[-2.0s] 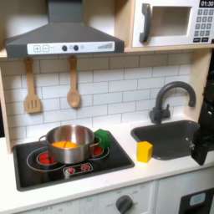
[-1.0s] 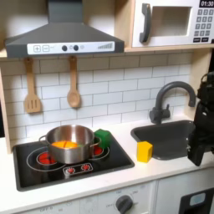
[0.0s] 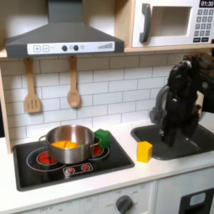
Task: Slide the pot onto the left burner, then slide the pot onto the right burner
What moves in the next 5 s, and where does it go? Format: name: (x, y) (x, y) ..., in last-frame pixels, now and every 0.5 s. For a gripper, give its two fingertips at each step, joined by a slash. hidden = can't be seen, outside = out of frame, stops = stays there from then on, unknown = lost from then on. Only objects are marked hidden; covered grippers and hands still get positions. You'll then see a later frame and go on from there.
gripper: (168, 143)/(183, 134) (156, 144)/(171, 135) (149, 143)/(163, 135) (148, 134)/(162, 126) (147, 120)/(160, 113) (133, 116)/(146, 109) (136, 114)/(149, 108) (133, 120)/(147, 112) (137, 125)/(152, 117) (132, 127)/(146, 118) (117, 127)/(131, 118)

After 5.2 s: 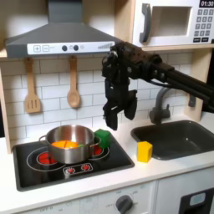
gripper: (113, 127)/(126, 118) (102, 128)/(115, 119) (91, 129)/(104, 119) (80, 133)/(92, 123) (72, 138)/(85, 127) (71, 140)/(83, 131) (70, 138)/(82, 129) (69, 138)/(80, 129) (67, 141)/(78, 132) (67, 146)/(79, 138) (69, 151)/(80, 143)

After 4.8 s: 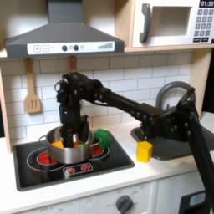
steel pot: (70, 144) (70, 145) (69, 146) (68, 147) (66, 148) (63, 149) (60, 150) (55, 152) (52, 153) stops
orange toy carrot: (66, 146) (66, 146) (66, 147) (65, 148) (62, 149) (59, 151) (56, 152) (52, 153) (49, 154) stops
gripper: (68, 148)/(79, 140) (70, 152)/(81, 144) (63, 150)/(74, 141) (56, 151)/(67, 142) (53, 151)/(64, 142) (48, 153)/(59, 144) (44, 154)/(54, 144) (38, 155)/(49, 146) (35, 157)/(45, 147) (36, 162)/(46, 152) (45, 160)/(56, 150)

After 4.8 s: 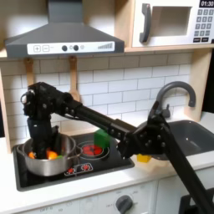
steel pot: (49, 154) (53, 153) (57, 151) (65, 149) (73, 147) (80, 146) (81, 145) stops
orange toy carrot: (45, 155) (51, 153) (58, 151) (66, 150) (73, 147) (79, 146) stops
gripper: (41, 163)/(51, 153) (52, 155)/(62, 145) (60, 153)/(70, 143) (68, 152)/(78, 143) (75, 152)/(85, 143) (82, 151)/(92, 142) (83, 151)/(93, 142) (83, 149)/(93, 140) (83, 145)/(93, 137) (84, 141)/(94, 132) (85, 138)/(95, 129)

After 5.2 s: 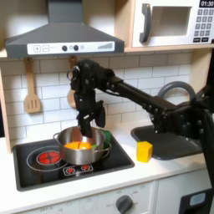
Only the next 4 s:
gripper: (86, 135)/(97, 126) (96, 132)/(107, 123) (111, 134)/(122, 125) (122, 139)/(134, 130) (128, 142)/(140, 133) (134, 144)/(147, 136) (137, 144)/(151, 136) stops

